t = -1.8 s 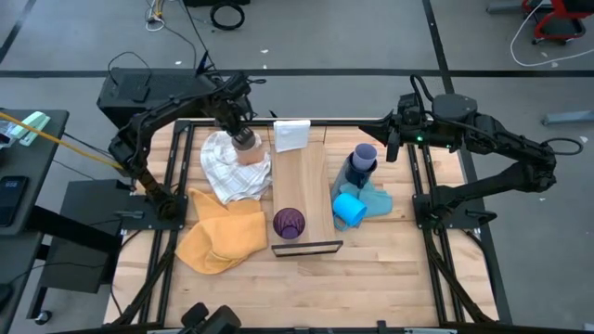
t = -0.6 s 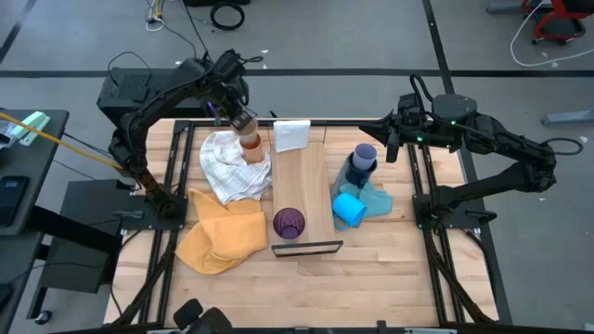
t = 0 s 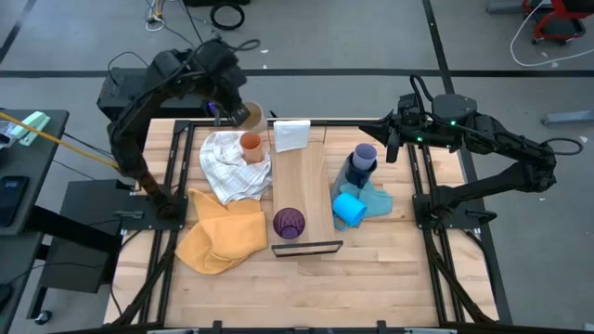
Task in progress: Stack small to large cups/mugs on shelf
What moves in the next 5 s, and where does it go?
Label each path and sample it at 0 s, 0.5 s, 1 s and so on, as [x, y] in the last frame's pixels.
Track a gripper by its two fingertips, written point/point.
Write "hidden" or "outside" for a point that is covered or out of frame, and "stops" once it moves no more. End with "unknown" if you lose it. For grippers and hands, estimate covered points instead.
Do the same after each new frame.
beige cup: [252, 118] [276, 146] [286, 171] [291, 177] [298, 173] [307, 171] [310, 163] [313, 156] [306, 143] [294, 126] [285, 136]
robot's left gripper: [244, 107]/[244, 107] [268, 134]/[268, 134] [280, 163]/[280, 163] [285, 165]/[285, 165] [287, 169]/[287, 169] [296, 169]/[296, 169] [291, 168]/[291, 168] [290, 139]/[290, 139] [325, 140]/[325, 141] [272, 105]/[272, 105] [200, 112]/[200, 112]
robot's right gripper: [359, 126]/[359, 125] [359, 126]/[359, 125] [360, 129]/[360, 129] [360, 129]/[360, 129] [361, 132]/[361, 131] [368, 130]/[369, 129] [368, 129]/[369, 129] [368, 129]/[369, 128] [369, 128]/[369, 127] [370, 123]/[370, 122] [371, 117]/[372, 117]

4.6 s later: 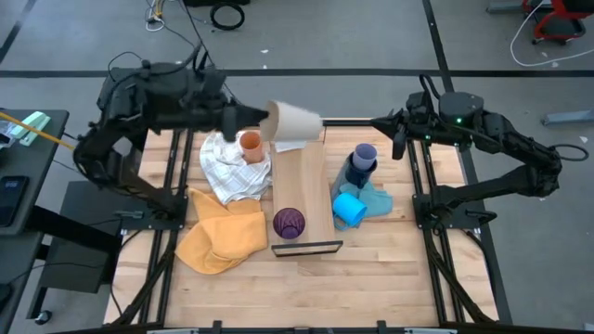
beige cup: [291, 122] [284, 139] [276, 156] [275, 168] [279, 178] [285, 182] [287, 187] [289, 190] stops
robot's left gripper: [267, 113]/[268, 113] [187, 118]/[187, 118] [247, 149]/[247, 149] [270, 145]/[270, 145] [272, 166]/[272, 166] [279, 173]/[279, 174] [279, 178]/[279, 178] [279, 183]/[279, 183] [282, 184]/[283, 184] [283, 183]/[284, 184] [284, 182]/[289, 185]

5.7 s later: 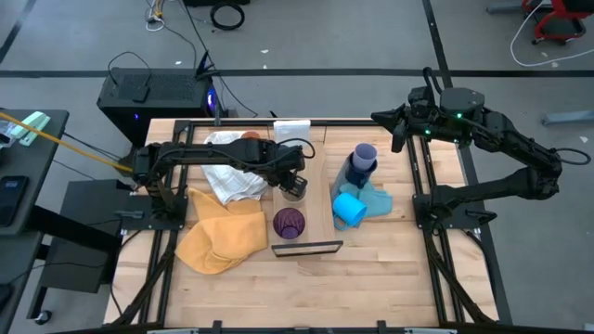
robot's left gripper: [285, 181]/[290, 184] [287, 171]/[292, 174] [297, 134]/[302, 138] [288, 121]/[292, 125] [290, 165]/[293, 169] [291, 184]/[294, 188] [292, 188]/[295, 191] [289, 190]/[291, 192] [286, 190]/[288, 192] stops
robot's right gripper: [371, 115]/[372, 115] [371, 123]/[371, 122] [376, 150]/[377, 149] [367, 189]/[368, 188] [359, 179]/[359, 178] [358, 173]/[359, 172] stops

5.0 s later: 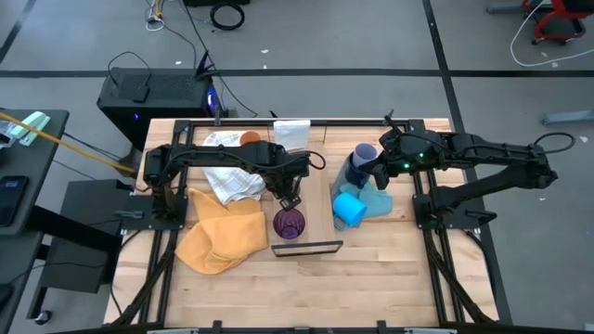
robot's left gripper: [283, 190]/[284, 192] [285, 189]/[287, 192] [305, 167]/[307, 170] [336, 120]/[338, 125] [336, 111]/[339, 117] [332, 109]/[335, 113] stops
robot's right gripper: [359, 168]/[359, 168] [359, 168]/[359, 168] [363, 166]/[363, 165] [380, 171]/[380, 171] [366, 198]/[365, 198] [373, 197]/[373, 196] [374, 216]/[373, 214] [372, 218]/[371, 214] [367, 222]/[366, 218] [363, 225]/[361, 211] [358, 220]/[355, 206]

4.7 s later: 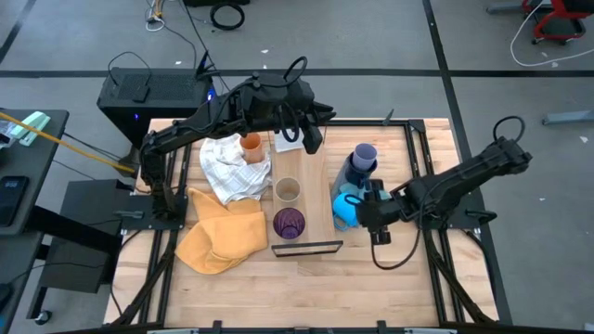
bright blue mug: [349, 210] [349, 210] [349, 210] [349, 210] [349, 209] [348, 205] [347, 203] [347, 203] [346, 201] [344, 195] [343, 189]
robot's right gripper: [361, 222]/[359, 207] [360, 218]/[355, 205] [360, 218]/[354, 206] [359, 219]/[352, 208] [356, 213]/[350, 203] [352, 205]/[347, 195] [349, 198]/[345, 188] [347, 199]/[344, 193] [346, 195]/[345, 194] [349, 191]/[349, 191] [343, 182]/[343, 182]

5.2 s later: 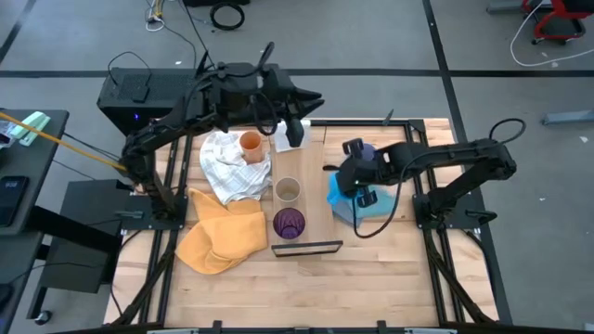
bright blue mug: [343, 186] [324, 157] [307, 151] [298, 151] [291, 147] [289, 145] [293, 155] [291, 158] stops
robot's left gripper: [321, 95]/[323, 100] [314, 93]/[316, 98] [308, 92]/[310, 98] [287, 86]/[289, 91] [286, 87]/[288, 93] [286, 88]/[288, 94] [286, 88]/[288, 94] [286, 88]/[288, 95] [283, 87]/[285, 94] stops
robot's right gripper: [344, 172]/[344, 172] [331, 138]/[331, 138] [317, 139]/[317, 139] [309, 133]/[309, 133] [301, 135]/[301, 135] [300, 134]/[300, 134] [304, 145]/[304, 145] [300, 148]/[300, 148] stops

